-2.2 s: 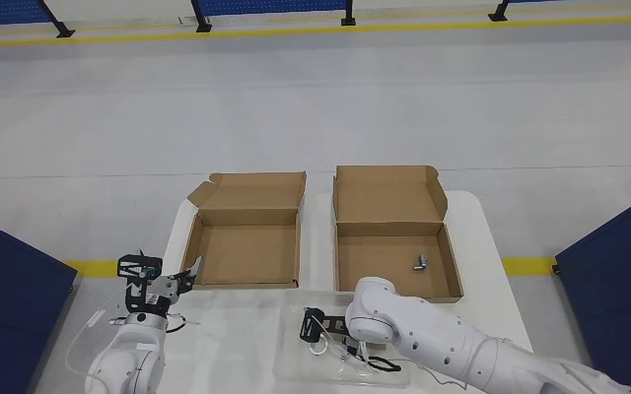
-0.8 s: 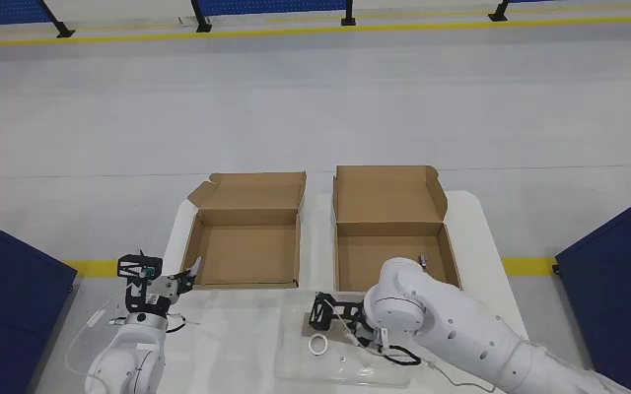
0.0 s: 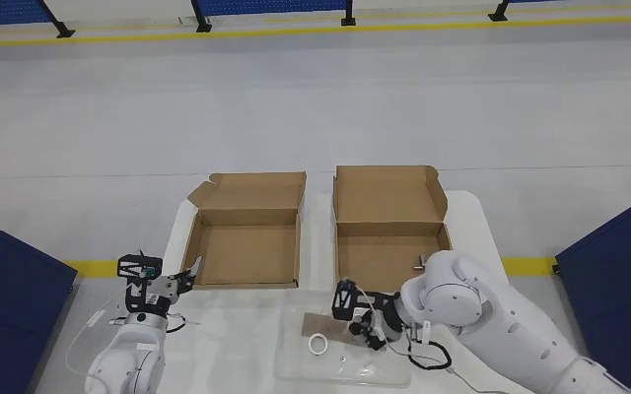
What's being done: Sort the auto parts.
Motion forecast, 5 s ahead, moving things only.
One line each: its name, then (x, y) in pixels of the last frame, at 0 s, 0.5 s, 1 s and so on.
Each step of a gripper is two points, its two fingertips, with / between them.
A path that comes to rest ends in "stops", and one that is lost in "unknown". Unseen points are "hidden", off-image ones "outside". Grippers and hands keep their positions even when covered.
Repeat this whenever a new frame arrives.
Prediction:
small silver nut: hidden (347, 351) (359, 347) (380, 346) (430, 356) (443, 358) (430, 325) (433, 290) (458, 264) (464, 263) (466, 273)
robot's right gripper: (354, 340)/(354, 338) (350, 350)/(349, 349) (348, 348)/(348, 347) (381, 341)/(380, 340) (449, 362)/(446, 361) (451, 354)/(448, 354) (442, 313)/(439, 314) (433, 286)/(431, 287) (464, 259)/(462, 260) (480, 256)/(478, 258) (460, 277)/(457, 279)

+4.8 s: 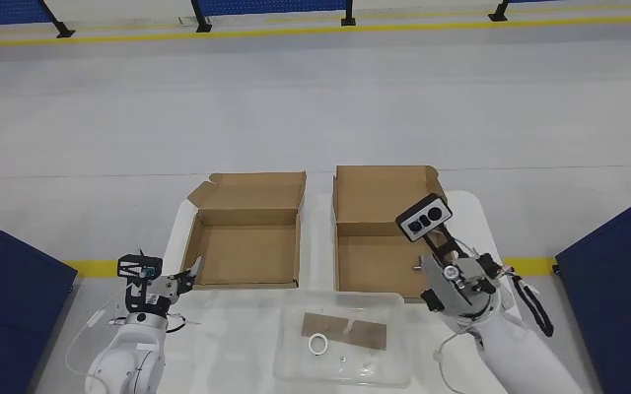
small silver nut: (451, 273) (490, 273) (471, 280) (471, 279) (430, 274) (417, 280) (408, 260) (405, 256) hidden hidden hidden
robot's right gripper: (456, 272)/(453, 274) (493, 272)/(490, 274) (475, 279)/(473, 281) (485, 279)/(482, 281) (430, 273)/(428, 274) (421, 284)/(420, 284) (407, 256)/(408, 257) (407, 252)/(408, 252) (408, 232)/(409, 233) (406, 236)/(406, 236) (406, 242)/(407, 242)

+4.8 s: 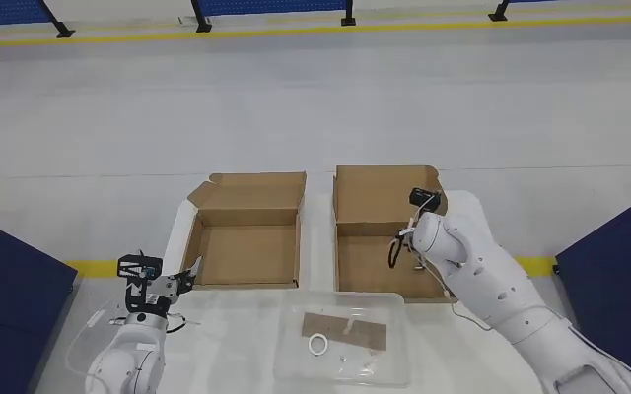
robot's right gripper: (406, 240)/(407, 241) (406, 244)/(407, 245) (406, 251)/(407, 251) (405, 252)/(406, 252) (392, 240)/(414, 250) (377, 248)/(427, 261) (373, 252)/(424, 257) (362, 292)/(415, 268) (351, 315)/(398, 279) (331, 341)/(374, 299) (328, 350)/(368, 304)

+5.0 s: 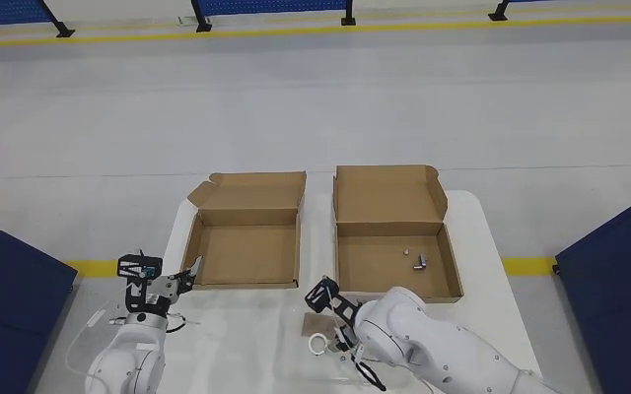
small silver nut: (342, 359) hidden hidden hidden hidden hidden hidden hidden (365, 356) (371, 356) (372, 356)
robot's right gripper: (328, 350)/(368, 304) (333, 369)/(367, 318) (334, 372)/(363, 326) (338, 365)/(348, 349) (340, 358)/(340, 357) (345, 352)/(345, 351) (344, 347)/(345, 345) (344, 347)/(344, 346) (357, 352)/(357, 351) (371, 354)/(371, 353) (370, 352)/(370, 351)

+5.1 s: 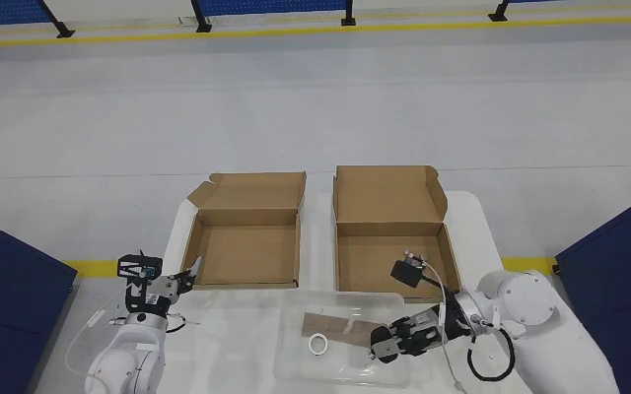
small silver nut: (372, 356) (383, 357) (418, 360) (467, 357) (472, 332) (465, 302) (441, 290) (471, 268) (453, 274) (450, 274) (427, 270)
robot's right gripper: (371, 352)/(371, 351) (385, 353)/(384, 352) (408, 355)/(406, 355) (477, 345)/(474, 346) (473, 323)/(470, 324) (466, 284)/(463, 286) (432, 280)/(430, 282) (470, 262)/(467, 264) (444, 271)/(441, 273) (451, 266)/(448, 268) (430, 263)/(427, 265)

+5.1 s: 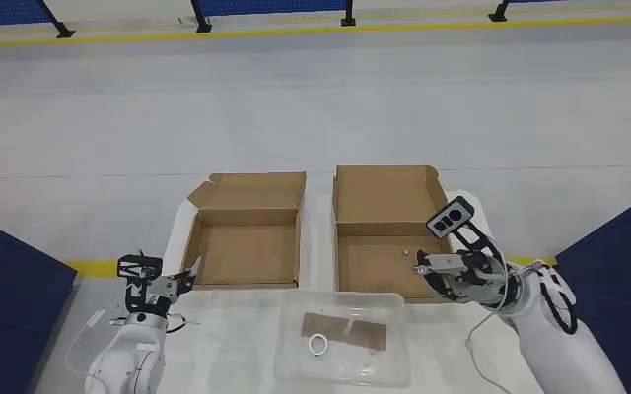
small silver nut: (421, 270) (417, 263) (413, 255) (409, 249) hidden hidden hidden hidden hidden hidden hidden
robot's right gripper: (423, 264)/(421, 266) (424, 278)/(423, 279) (414, 256)/(414, 256) (412, 245)/(413, 246) (415, 239)/(416, 239) (401, 243)/(402, 243) (401, 247)/(402, 248) (395, 255)/(396, 255) (394, 258)/(395, 258) (381, 254)/(404, 258) (367, 243)/(417, 252)

